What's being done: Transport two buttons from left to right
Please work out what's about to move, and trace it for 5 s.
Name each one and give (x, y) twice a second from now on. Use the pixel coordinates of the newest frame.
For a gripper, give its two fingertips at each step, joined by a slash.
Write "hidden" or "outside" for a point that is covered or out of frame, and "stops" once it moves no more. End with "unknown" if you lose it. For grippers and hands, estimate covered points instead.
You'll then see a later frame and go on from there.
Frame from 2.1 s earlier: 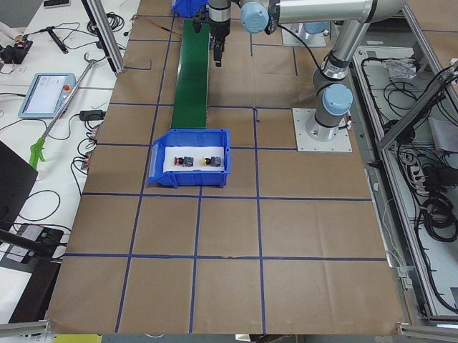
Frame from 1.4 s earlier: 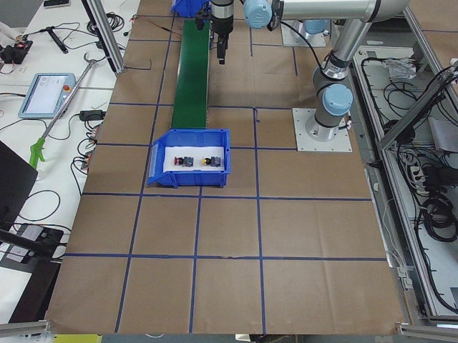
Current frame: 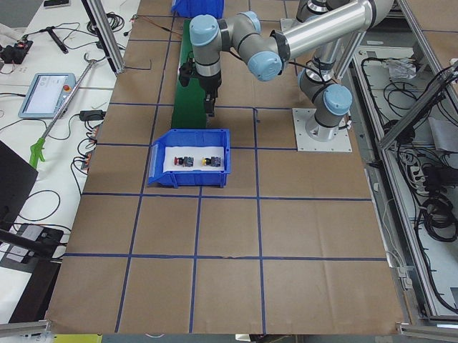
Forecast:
yellow push button: (212, 161) (212, 161) (212, 161) (212, 161) (212, 161) (212, 161) (212, 161) (208, 152) (203, 137) (191, 108) (189, 99)
robot's left gripper: (212, 115)/(215, 97) (206, 142)/(210, 123) (202, 153)/(206, 135) (202, 162)/(205, 144) (204, 168)/(206, 150) (205, 169)/(207, 152) (206, 165)/(207, 158) (202, 157)/(203, 151) (197, 144)/(198, 137) (185, 112)/(186, 106) (184, 97)/(185, 92)

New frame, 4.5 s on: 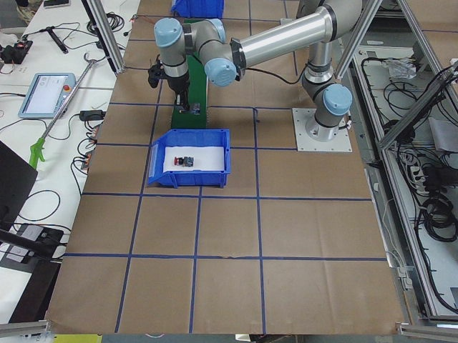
yellow push button: (191, 109) (190, 99) (189, 98) (190, 101) (191, 104) (191, 100) (191, 97) (192, 93) (192, 91) hidden (192, 82)
robot's left gripper: (185, 113)/(186, 107) (184, 97)/(185, 92) (185, 105)/(186, 100) (186, 110)/(187, 105) (184, 110)/(186, 98) (182, 96)/(185, 82) (180, 86)/(183, 72) (177, 103)/(180, 88) (180, 135)/(184, 117) (184, 151)/(188, 133) (188, 159)/(192, 141)

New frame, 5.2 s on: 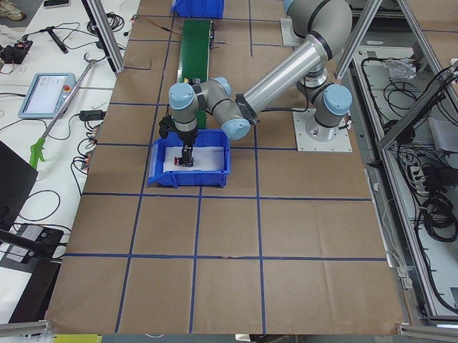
yellow push button: (192, 82) (192, 79) (193, 76) (193, 73) (193, 70) hidden hidden (194, 61) (194, 59) hidden hidden
red push button: (184, 161) (184, 161) (183, 161) (183, 161) (183, 159) (184, 141) (184, 123) (181, 104) (184, 90) (186, 95) (187, 101)
robot's left gripper: (189, 161)/(192, 144) (188, 166)/(192, 149) (187, 168)/(190, 151) (183, 169)/(186, 156) (182, 164)/(184, 156) (183, 150)/(184, 142) (185, 132)/(187, 123) (181, 107)/(182, 99) (185, 95)/(186, 88) (187, 101)/(188, 94) (189, 108)/(190, 101)

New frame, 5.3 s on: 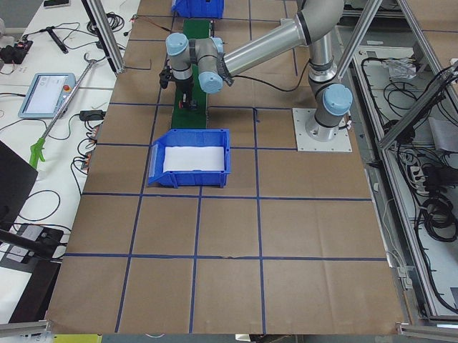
red push button: (188, 104) (190, 106) (191, 105) (191, 102) (191, 99) (192, 95) (192, 92) (192, 88) (192, 85) (193, 81) (193, 78)
robot's left gripper: (189, 109)/(190, 102) (192, 111)/(192, 104) (190, 112)/(192, 98) (190, 101)/(192, 87) (203, 82)/(205, 67) (218, 68)/(219, 53) stops
robot's right gripper: (208, 2)/outside (204, 7)/outside (200, 13)/(200, 5) (195, 21)/(196, 13) (195, 27)/(197, 18) (196, 31)/(198, 22) (197, 36)/(199, 26) (198, 40)/(200, 31) (198, 33)/(199, 29) outside outside

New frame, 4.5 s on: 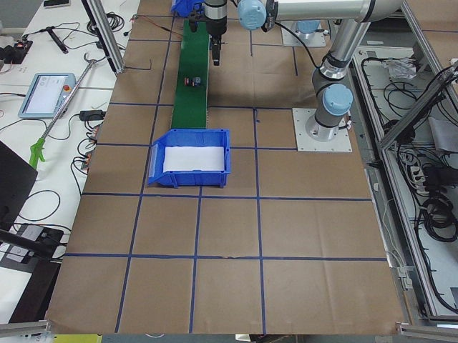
red push button: (192, 81) (193, 78) (193, 75) (194, 72) (194, 69) (194, 66) (194, 63) (194, 61) (195, 58) (195, 55) (195, 52)
robot's right gripper: outside outside outside outside outside (212, 2)/outside outside outside outside outside outside

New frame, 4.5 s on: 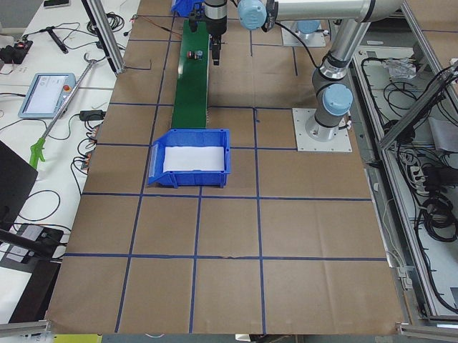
red push button: (195, 55) (195, 52) (195, 49) (195, 47) (195, 44) (195, 41) (196, 39) (196, 36) (197, 33) (198, 30) hidden
robot's right gripper: outside outside outside (210, 2)/outside (200, 12)/(202, 1) (195, 22)/(197, 13) (194, 31)/(196, 21) (197, 37)/(199, 28) (198, 40)/(200, 32) (201, 35)/(202, 31) (202, 4)/outside

